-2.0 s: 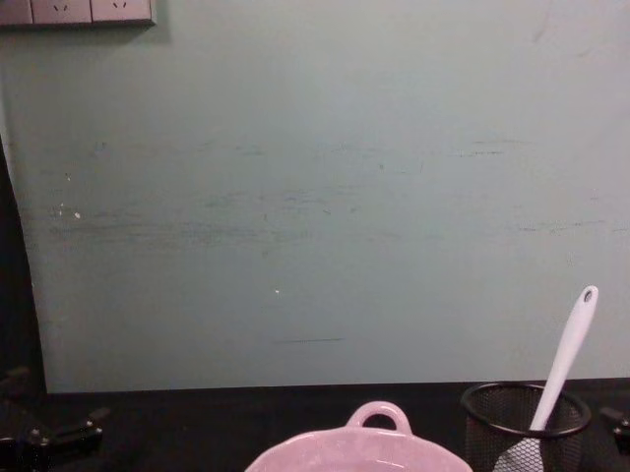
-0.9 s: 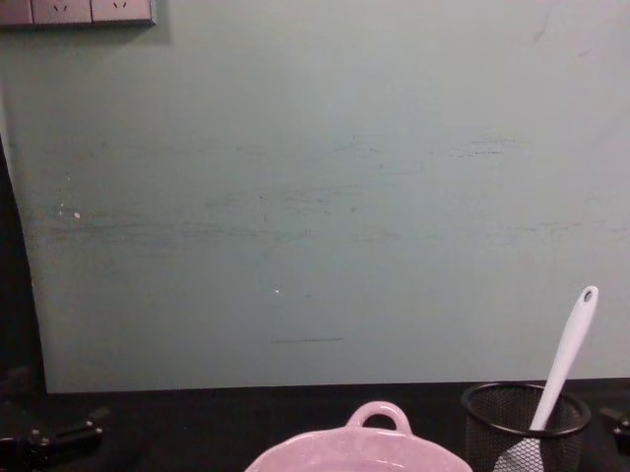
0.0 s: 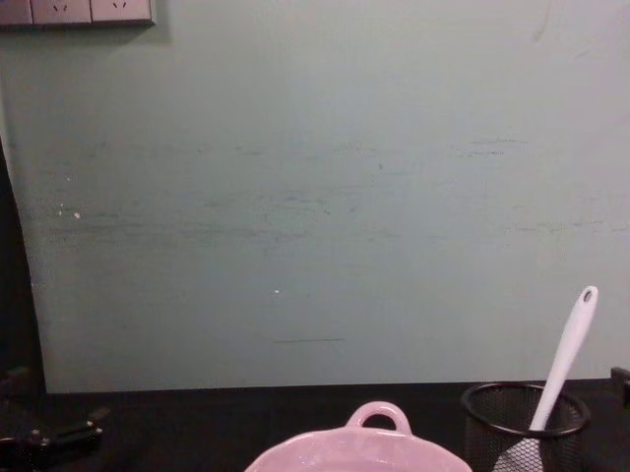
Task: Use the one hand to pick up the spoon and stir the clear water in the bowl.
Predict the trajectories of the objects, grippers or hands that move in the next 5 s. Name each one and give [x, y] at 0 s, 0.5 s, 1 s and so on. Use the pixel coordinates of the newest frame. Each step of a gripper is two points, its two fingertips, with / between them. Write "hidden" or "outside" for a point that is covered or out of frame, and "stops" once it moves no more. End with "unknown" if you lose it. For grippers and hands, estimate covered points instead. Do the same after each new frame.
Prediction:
white silicone spatula: [547, 404] [547, 404] [547, 404] [547, 404] [546, 404] [549, 384] [545, 323] [538, 259] [538, 255] [519, 260] [424, 283]
robot's right gripper: [620, 381]/outside [571, 336]/outside [538, 298]/[585, 340] [534, 298]/[567, 327] [564, 302]/[574, 311] [566, 277]/[573, 282] [534, 204]/[541, 205] [509, 127]/[517, 128] [510, 131]/[518, 132] [510, 132]/[518, 133] [409, 142]/[417, 142]

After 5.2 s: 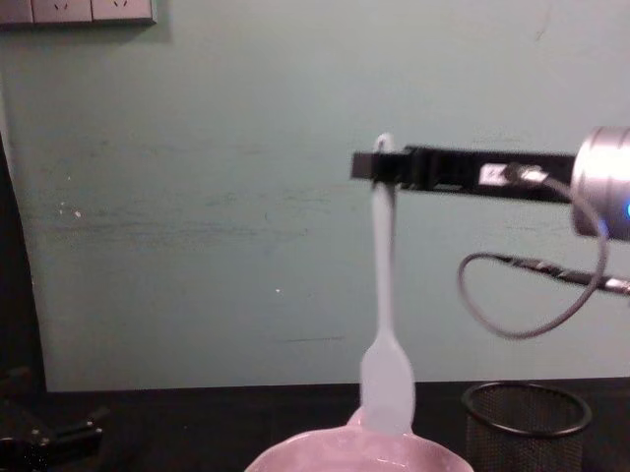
white silicone spatula: [386, 292] [360, 324] [334, 356] [308, 387] [377, 391] [375, 399] [327, 410] [314, 413] [357, 404] [400, 396] [337, 401]
robot's right gripper: [363, 163]/[371, 163] [315, 263]/[323, 261] [278, 288]/[287, 286] [284, 267]/[293, 266] [358, 265]/[366, 264] [374, 288]/[382, 286] [298, 305]/[307, 303] [256, 285]/[265, 283] [323, 266]/[331, 265] [371, 276]/[379, 274] [317, 280]/[325, 279]

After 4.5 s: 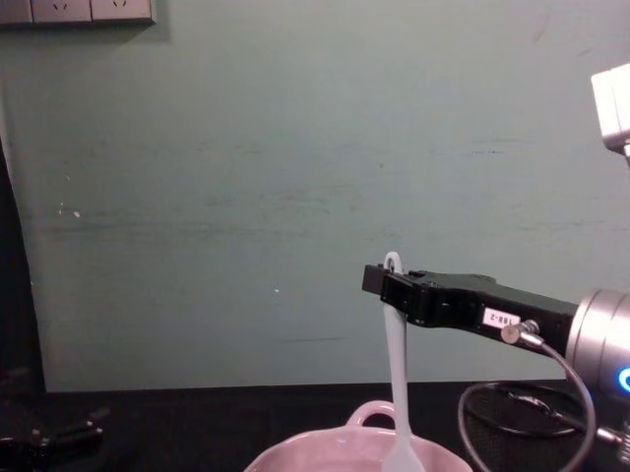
white silicone spatula: [400, 396] [337, 401] [330, 394] [360, 380] [384, 390] [336, 407] [289, 397] [339, 383] [384, 377] [360, 397] [312, 408]
robot's right gripper: [371, 276]/[379, 274] [317, 280]/[325, 279] [269, 272]/[278, 271] [315, 256]/[323, 256] [366, 273]/[374, 272] [309, 290]/[318, 288] [240, 281]/[249, 279] [292, 260]/[300, 259] [360, 260]/[368, 259] [353, 272]/[361, 271] [269, 285]/[278, 283]

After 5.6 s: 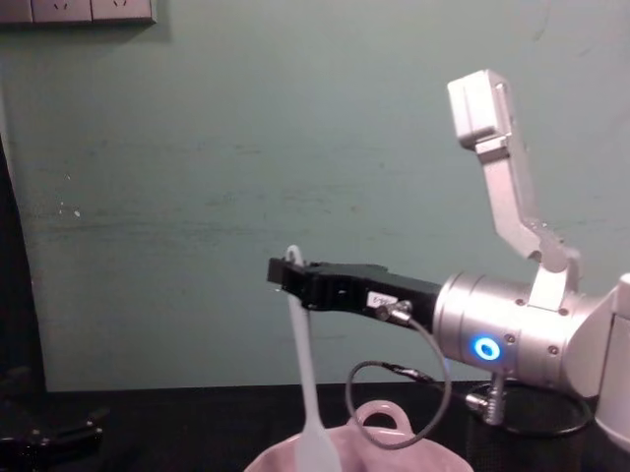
white silicone spatula: [308, 382] [374, 376] [364, 405] [336, 396] [327, 386] [375, 381] [330, 393] [285, 405] [310, 383] [355, 389] [344, 399]
robot's right gripper: [274, 268]/[283, 267] [344, 262]/[352, 261] [335, 284]/[343, 282] [270, 282]/[279, 280] [295, 269]/[303, 268] [363, 266]/[371, 264] [329, 283]/[337, 281] [251, 285]/[260, 283] [271, 267]/[279, 266] [343, 268]/[351, 267] [301, 280]/[309, 278]

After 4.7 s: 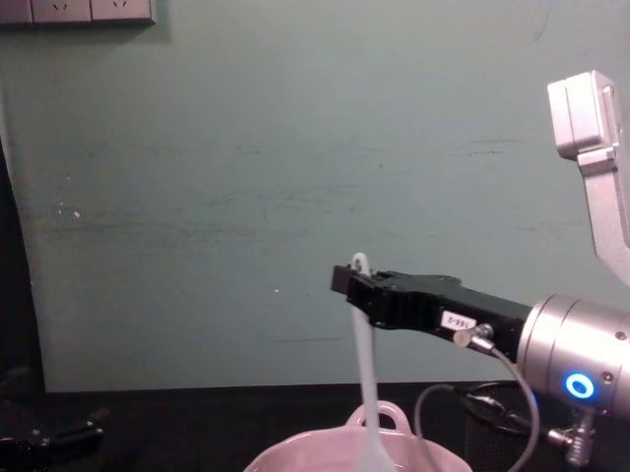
white silicone spatula: [369, 397] [327, 400] [345, 334] [436, 336] [526, 338] [561, 357] [560, 386] [555, 407] stops
robot's right gripper: [342, 275]/[350, 274] [296, 278]/[305, 276] [318, 205]/[327, 205] [464, 87]/[473, 88] [558, 161]/[566, 163] [589, 254]/[594, 260] [590, 278]/[595, 284] [582, 292]/[588, 298] [570, 289]/[595, 314] [592, 283]/outside outside

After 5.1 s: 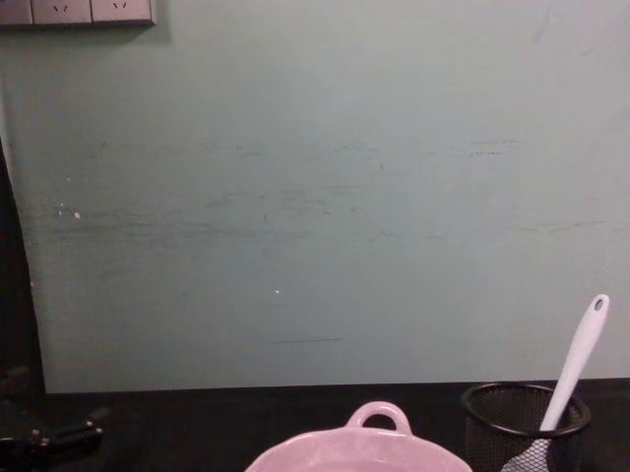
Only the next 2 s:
robot's right gripper: outside [623, 383]/outside [599, 407]/outside stops

